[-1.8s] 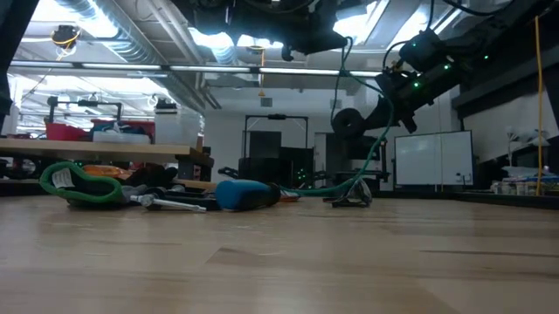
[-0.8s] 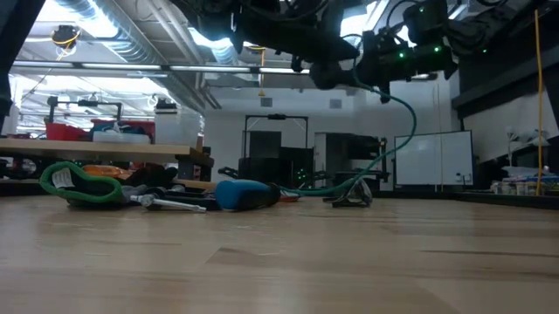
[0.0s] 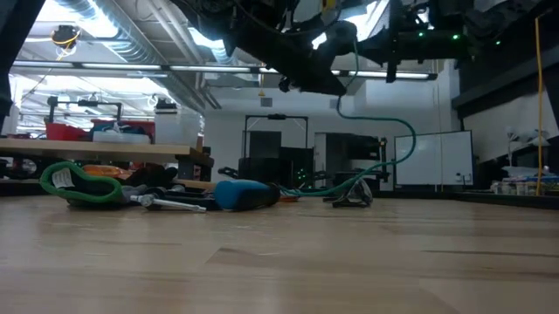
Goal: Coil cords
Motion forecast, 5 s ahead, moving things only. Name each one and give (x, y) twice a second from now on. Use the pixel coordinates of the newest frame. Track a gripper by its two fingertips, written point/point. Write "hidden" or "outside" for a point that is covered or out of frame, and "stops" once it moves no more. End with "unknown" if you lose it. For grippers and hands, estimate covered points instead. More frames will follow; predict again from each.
black round spool: (341, 37) (367, 37) (381, 79) (378, 102) (366, 117) (360, 126) (344, 116) (328, 91) (330, 73) (339, 58) (341, 41)
green cord: (375, 142) (365, 144) (357, 152) (360, 152) (360, 152) (361, 153) (368, 148) (370, 147) (366, 146) stops
robot's left gripper: (344, 94)/(344, 94) (329, 112)/(329, 112) (321, 116)/(321, 116) (330, 99)/(330, 99) (333, 95)/(333, 95) (327, 101)/(327, 101) (343, 82)/(343, 82) (346, 85)/(346, 85) (333, 104)/(333, 104) (332, 103)/(333, 103) (330, 111)/(331, 111)
robot's right gripper: (353, 49)/(353, 49) (377, 48)/(377, 48) (395, 87)/(395, 87) (405, 112)/(405, 112) (377, 116)/(377, 116) (380, 127)/(380, 127) (360, 122)/(360, 122) (340, 89)/(340, 89) (350, 78)/(350, 78) (355, 65)/(355, 65) (354, 51)/(354, 51)

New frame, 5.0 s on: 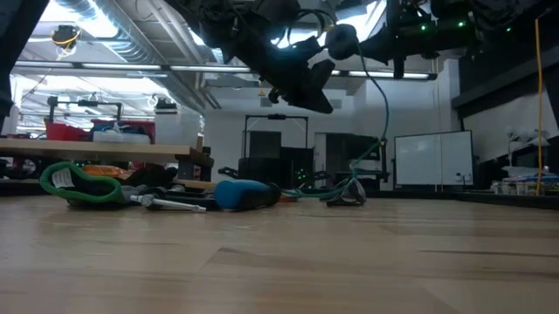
black round spool: (341, 41) (344, 29) (347, 17) (349, 7) hidden hidden hidden hidden hidden (351, 13) (362, 49)
green cord: (365, 147) (363, 142) (360, 138) (358, 133) (357, 127) (357, 127) (357, 126) (357, 124) (357, 123) (355, 131) (341, 137)
robot's left gripper: (330, 111)/(331, 111) (341, 108)/(343, 107) (362, 117)/(373, 115) (362, 117)/(371, 116) (369, 114)/(377, 113) (370, 110)/(379, 111) (367, 110)/(375, 111) (365, 114)/(373, 116) (367, 119)/(369, 120) (366, 128)/(366, 128) (328, 144)/(328, 144)
robot's right gripper: (354, 51)/(354, 51) (356, 43)/(356, 43) (363, 21)/(363, 21) (363, 16)/(363, 16) outside outside outside outside outside (361, 13)/(361, 13) (373, 56)/(373, 56)

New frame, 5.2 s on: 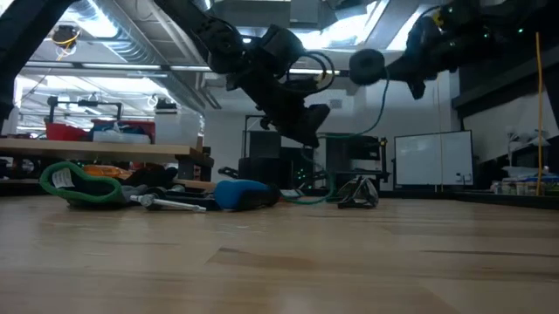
black round spool: (367, 67) (379, 93) (392, 119) (382, 132) (358, 134) (340, 109) (335, 73) (360, 88) (369, 110) (358, 116) (339, 114)
green cord: (335, 140) (333, 139) (332, 138) (335, 137) (340, 135) (335, 132) (325, 129) (326, 133) (339, 138) (345, 140) (343, 142)
robot's left gripper: (316, 146)/(316, 146) (308, 135)/(308, 135) (303, 123)/(303, 123) (317, 100)/(317, 100) (333, 87)/(333, 87) (343, 90)/(343, 90) (322, 121)/(322, 121) (314, 127)/(314, 127) (321, 113)/(321, 113) (324, 110)/(324, 110) (334, 101)/(334, 101)
robot's right gripper: (379, 74)/(379, 74) (396, 111)/(396, 111) (410, 127)/(410, 127) (410, 134)/(410, 134) (374, 139)/(374, 139) (345, 105)/(345, 105) (349, 78)/(349, 78) (375, 85)/(375, 85) (391, 114)/(391, 114) (374, 127)/(374, 127) (348, 128)/(348, 128)

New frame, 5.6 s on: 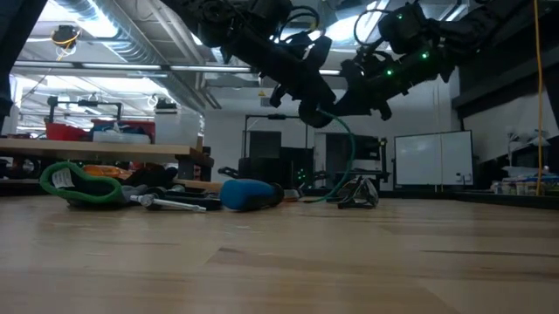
black round spool: (315, 111) (318, 93) (318, 83) (317, 79) (315, 71) (322, 66) (340, 71) (354, 90) (361, 115) (348, 129) (322, 119)
green cord: (341, 144) (319, 130) (326, 122) (336, 118) (335, 115) (331, 114) (325, 119) (326, 126) (330, 135) (334, 140) (330, 135)
robot's left gripper: (336, 99)/(336, 99) (336, 99)/(337, 99) (336, 100)/(340, 99) (337, 101)/(341, 100) (337, 102)/(341, 101) (335, 108)/(335, 108) (314, 129)/(314, 129) (309, 131)/(310, 131) (309, 129)/(309, 129) (324, 116)/(324, 116) (332, 111)/(332, 111)
robot's right gripper: (333, 114)/(333, 114) (330, 97)/(330, 97) (329, 87)/(329, 87) (328, 83)/(328, 83) (325, 69)/(325, 69) (327, 70)/(327, 70) (351, 66)/(351, 66) (374, 103)/(374, 103) (380, 114)/(380, 114) (367, 130)/(367, 130) (337, 127)/(337, 127)

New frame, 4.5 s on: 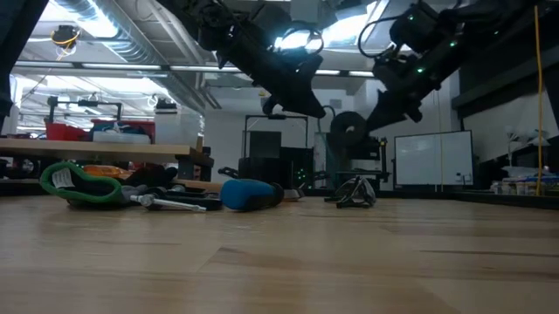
black round spool: (348, 129) (322, 119) (312, 104) (311, 89) (310, 74) (311, 69) (313, 64) stops
green cord: (334, 140) (330, 135) (328, 125) (327, 112) (325, 97) (326, 94) (331, 73) (334, 66) (336, 69) (336, 67) (336, 65)
robot's left gripper: (324, 116)/(324, 116) (332, 111)/(332, 111) (332, 109)/(332, 109) (330, 110)/(331, 109) (328, 115)/(330, 114) (322, 121)/(325, 121) (324, 120)/(326, 120) (325, 122)/(329, 120) (330, 117)/(336, 113) (343, 101)/(349, 95) (346, 98)/(353, 92)
robot's right gripper: (367, 130)/(367, 130) (337, 127)/(337, 127) (328, 108)/(328, 108) (327, 95)/(327, 95) (324, 80)/(324, 80) (324, 76)/(324, 76) (327, 69)/(327, 69) stops

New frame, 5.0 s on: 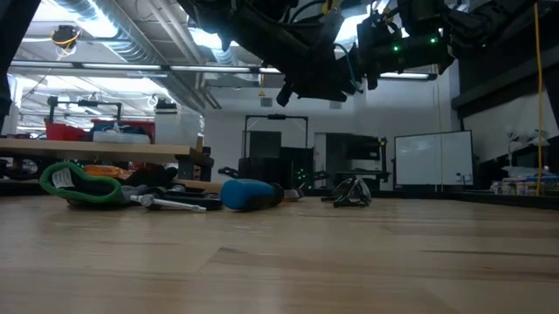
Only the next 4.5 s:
black round spool: (315, 66) (317, 73) (317, 69) (316, 64) (316, 60) (315, 62) (328, 79) (344, 111) (339, 128) (329, 140)
green cord: (336, 65) (339, 74) (338, 69) (336, 64) (334, 63) (327, 80) (323, 100) (328, 119) (328, 128) (327, 135)
robot's left gripper: (346, 98)/(353, 92) (344, 103)/(351, 97) (349, 94)/(356, 88) (350, 92)/(357, 86) (352, 91)/(355, 88) (327, 119)/(327, 119) (301, 138)/(301, 138) (299, 138)/(299, 138) (318, 124)/(318, 124) (325, 118)/(325, 118)
robot's right gripper: (326, 71)/(326, 71) (328, 80)/(328, 80) (327, 76)/(327, 76) (326, 68)/(326, 68) (326, 64)/(326, 64) (327, 68)/(327, 68) (345, 82)/(345, 82) (364, 117)/(364, 117) (360, 140)/(360, 140) (347, 144)/(347, 144)

